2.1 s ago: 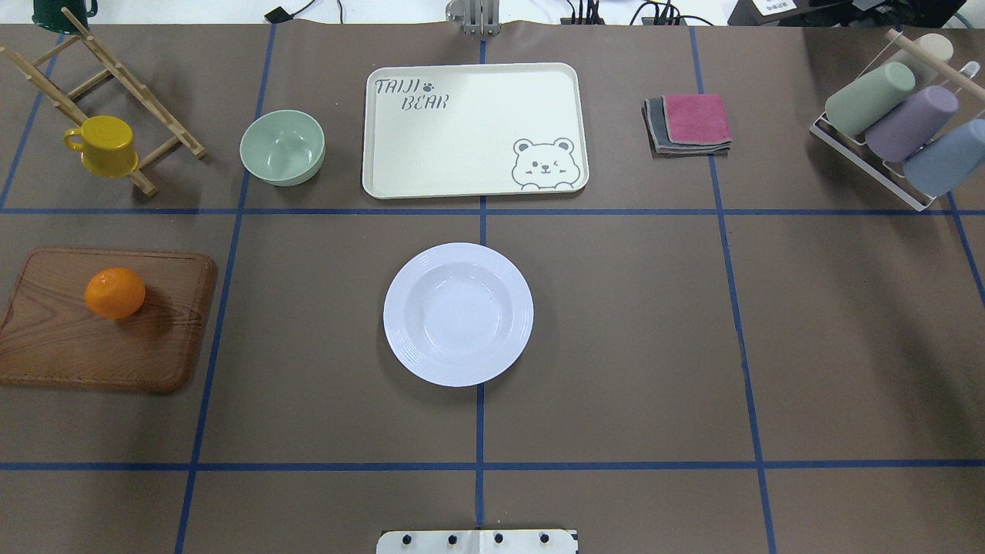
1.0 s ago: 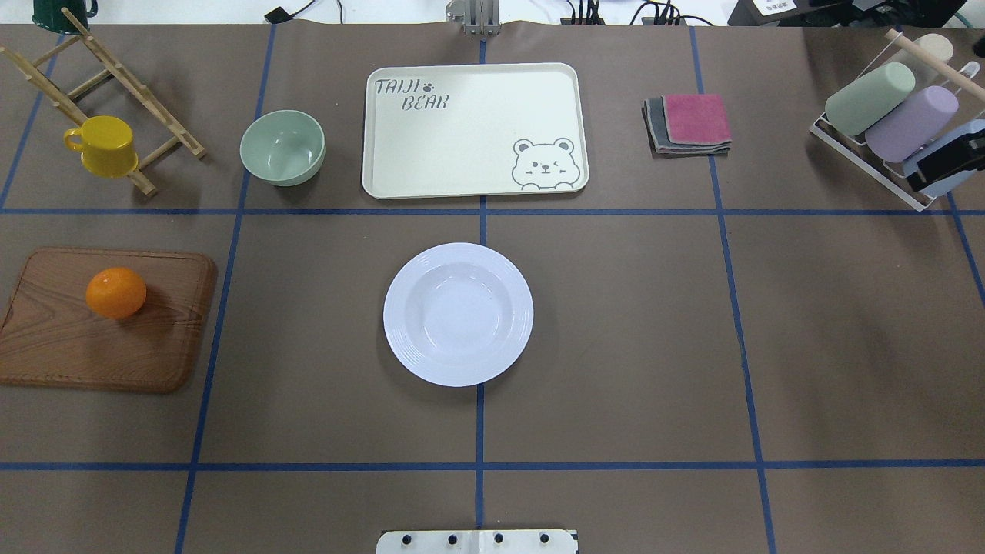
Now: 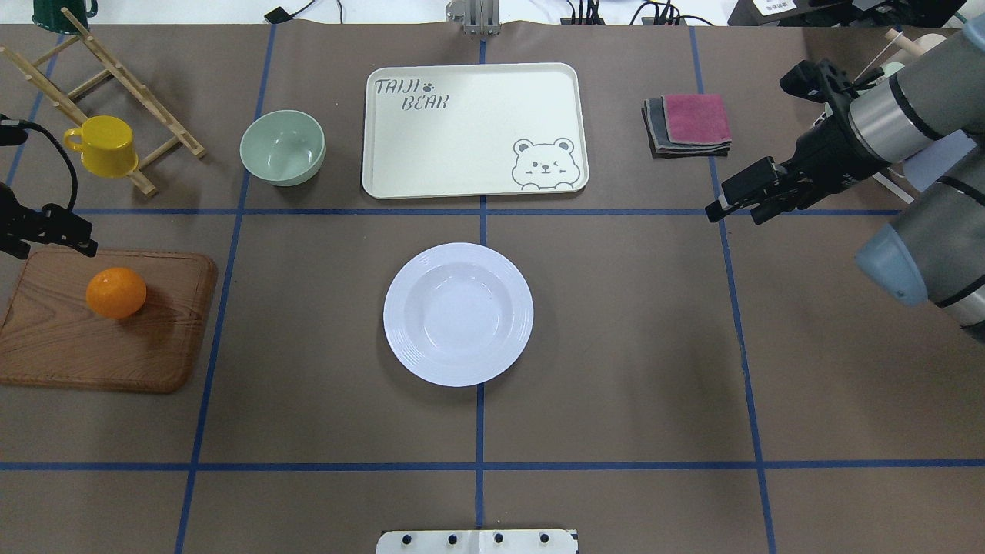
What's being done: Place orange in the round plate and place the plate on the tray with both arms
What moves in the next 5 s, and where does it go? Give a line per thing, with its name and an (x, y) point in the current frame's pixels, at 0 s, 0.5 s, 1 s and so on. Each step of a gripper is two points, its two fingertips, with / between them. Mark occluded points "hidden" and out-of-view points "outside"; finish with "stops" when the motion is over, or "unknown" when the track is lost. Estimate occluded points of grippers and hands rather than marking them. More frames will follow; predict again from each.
orange: (115, 292) (115, 292) (115, 292) (115, 293) (115, 294) (121, 293) (197, 266) (318, 282) (404, 300) (423, 305) (439, 317)
robot's left gripper: (24, 251)/(88, 249) (57, 259)/(116, 257) (80, 263)/(137, 259) (89, 273)/(145, 268) (85, 290)/(138, 285) (99, 293)/(144, 287) (162, 266)/(211, 257) (308, 282)/(358, 269) (388, 301)/(437, 288) (404, 305)/(454, 292) (394, 292)/(455, 276)
robot's right gripper: (709, 218)/(751, 220) (677, 224)/(718, 230) (673, 226)/(714, 232) (671, 228)/(712, 233) (670, 229)/(711, 234) (669, 230)/(710, 235) (646, 243)/(687, 246) (625, 241)/(662, 248) (574, 259)/(610, 274) (540, 294)/(575, 308) (533, 308)/(566, 321)

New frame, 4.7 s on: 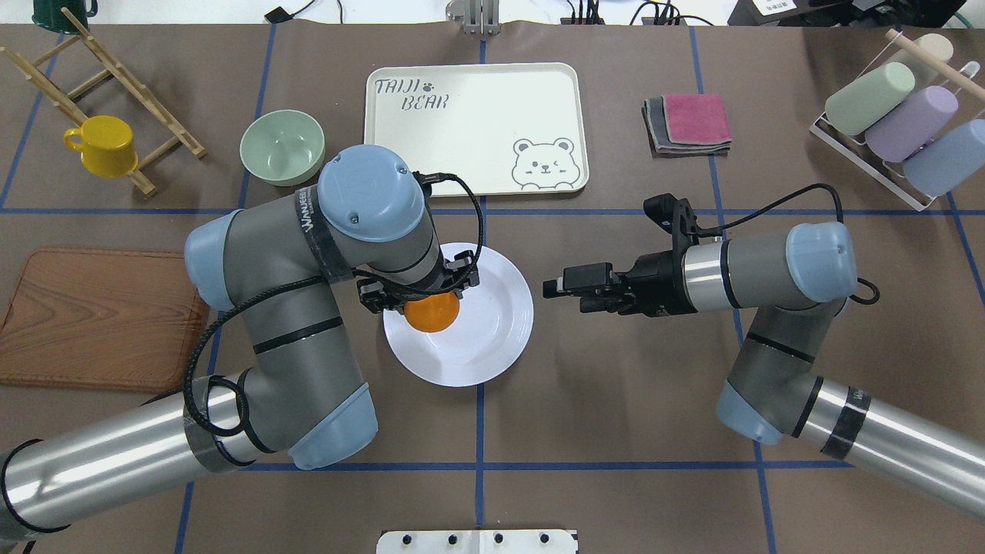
orange: (431, 306) (444, 325) (436, 319) (437, 319) (437, 319) (423, 320) (408, 322) (401, 320) (404, 303) (409, 246) (420, 164)
white round plate: (459, 314) (459, 314) (459, 314) (459, 314) (459, 314) (446, 313) (433, 312) (429, 310) (433, 295) (438, 241) (448, 166)
robot's left gripper: (399, 302)/(458, 287) (379, 279)/(441, 264) (310, 248)/(375, 241) (296, 240)/(361, 233) (290, 240)/(355, 233) (290, 240)/(355, 233) (286, 235)/(351, 228) (282, 230)/(347, 221) (249, 217)/(316, 212) (167, 192)/(236, 195) (101, 166)/(172, 177)
robot's right gripper: (534, 302)/(569, 316) (535, 309)/(567, 321) (533, 304)/(561, 314) (519, 306)/(547, 313) (501, 307)/(531, 315) (488, 313)/(515, 318) (482, 310)/(499, 313) (484, 307)/(485, 307) (485, 295)/(487, 296) (494, 244)/(496, 245) (499, 176)/(500, 178)

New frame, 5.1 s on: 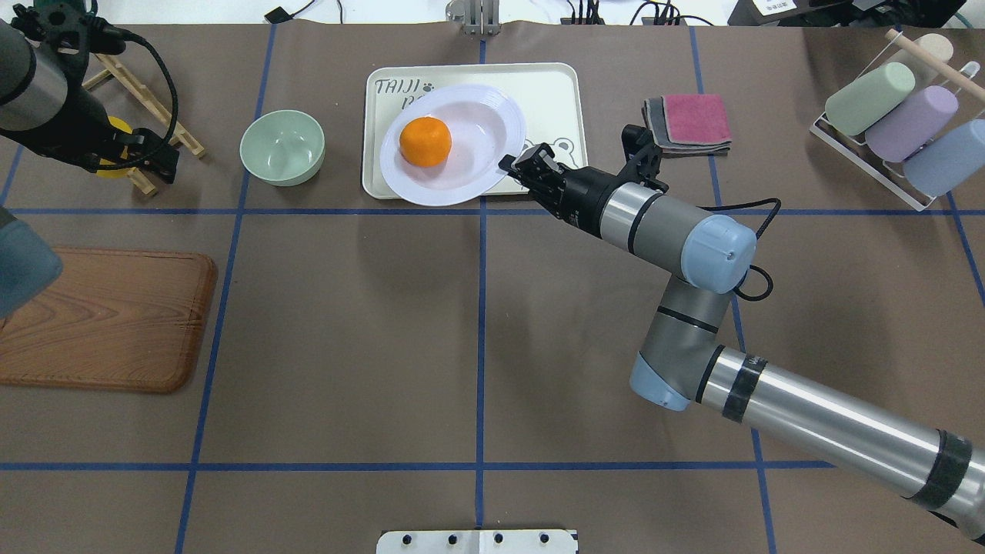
orange: (425, 142) (443, 122) (454, 130) (456, 129) (456, 129) (453, 143) stops
white round plate: (453, 145) (467, 125) (475, 133) (476, 140) (476, 143) stops
robot's left gripper: (97, 165)/(168, 176) (95, 164)/(166, 175) (94, 164)/(166, 175) (94, 164)/(166, 175) (93, 163)/(164, 174) (91, 162)/(162, 172) (64, 159)/(136, 173) outside outside outside outside
robot's right gripper: (503, 163)/(504, 165) (507, 142)/(508, 144) (508, 154)/(510, 156) (505, 165)/(506, 168) (500, 148)/(522, 179) (508, 157)/(549, 189) (561, 149)/(618, 167) (702, 116)/(765, 113) (847, 126)/(909, 117) (938, 151)/outside (982, 185)/outside

